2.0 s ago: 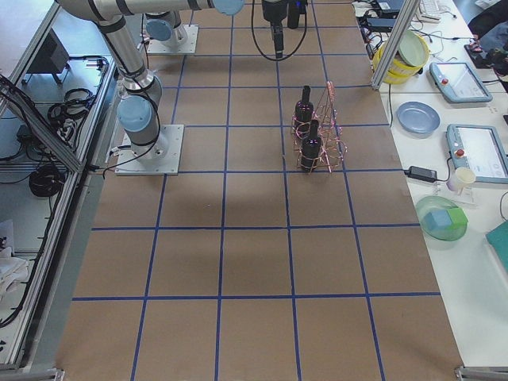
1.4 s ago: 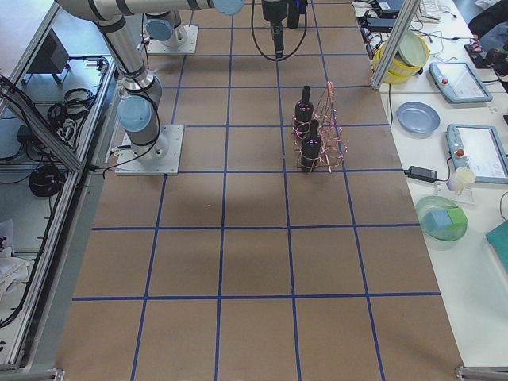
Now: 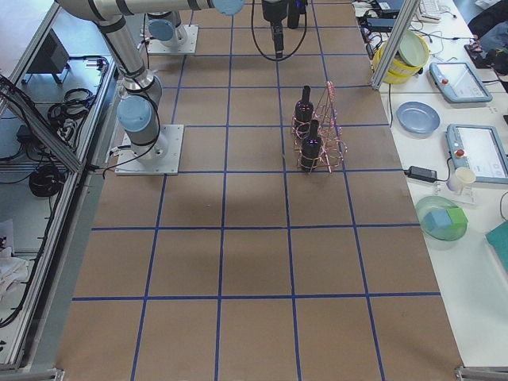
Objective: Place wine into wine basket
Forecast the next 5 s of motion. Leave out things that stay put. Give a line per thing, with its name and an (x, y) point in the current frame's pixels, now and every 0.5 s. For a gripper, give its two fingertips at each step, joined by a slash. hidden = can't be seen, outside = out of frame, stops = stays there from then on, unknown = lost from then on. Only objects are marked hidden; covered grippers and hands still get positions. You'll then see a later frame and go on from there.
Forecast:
dark wine bottle: (294, 11) (294, 11) (294, 11) (294, 11) (294, 11) (294, 11) (294, 11) (294, 11) (294, 12) (285, 24) (275, 38)
robot's left gripper: outside outside outside outside outside outside outside outside outside outside (271, 8)/(272, 12)

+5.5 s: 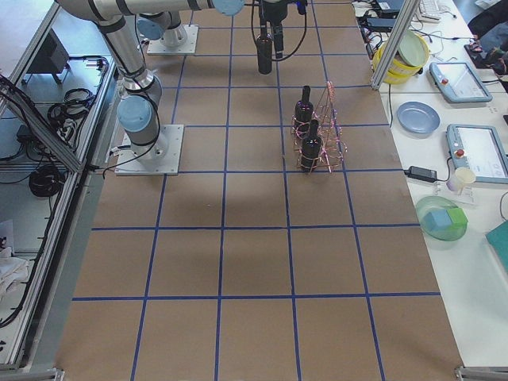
dark wine bottle: (264, 52) (259, 58) (255, 63) stops
robot's left gripper: (262, 30)/(263, 34) (257, 39)/(257, 42) (254, 42)/(254, 46) (253, 44)/(253, 47) (253, 44)/(253, 48) (254, 43)/(254, 48) (256, 39)/(256, 46) (270, 18)/(272, 25) outside outside outside
robot's right gripper: (277, 42)/(280, 59) (277, 42)/(280, 59) (277, 43)/(280, 59) (277, 43)/(280, 59) (277, 43)/(280, 59) (277, 43)/(280, 59) (277, 42)/(280, 59) (277, 42)/(280, 58) (274, 36)/(276, 52) (267, 26)/(267, 41) (264, 22)/(263, 35)

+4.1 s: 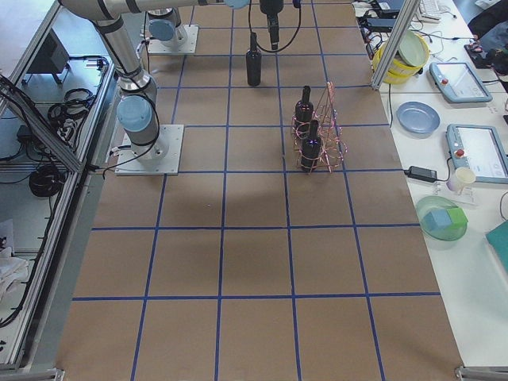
dark wine bottle: (254, 63) (254, 63) (254, 63) (254, 63) (254, 63) (254, 63) (260, 60) (266, 59) (273, 67) (279, 87) (289, 96)
robot's right gripper: (273, 34)/(275, 50) (267, 25)/(267, 38) (263, 23)/(262, 35) (255, 36)/(255, 48) (254, 40)/(254, 52) (254, 43)/(254, 49) (255, 42)/(255, 46) (267, 36)/(266, 41) (275, 41)/(274, 46) (282, 61)/(282, 67) (300, 72)/(301, 79)

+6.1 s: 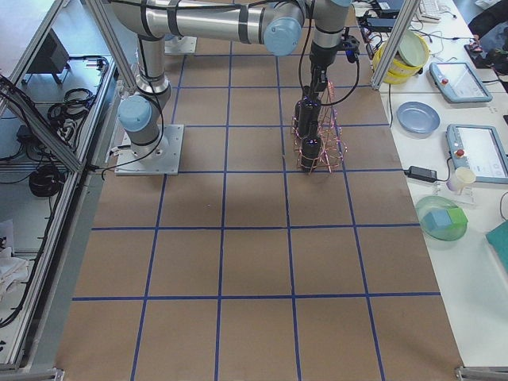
dark wine bottle: (309, 113) (309, 117) (310, 121) (310, 124) (309, 126) (307, 128) stops
robot's right gripper: (313, 89)/(315, 96) (314, 92)/(315, 99) (317, 99)/(319, 105) (316, 103)/(318, 109) (314, 106)/(316, 112) (313, 104)/(316, 115) (311, 82)/(317, 99) (294, 49)/(299, 65) (274, 27)/(276, 42) (262, 31)/(264, 44) (266, 31)/(268, 45)

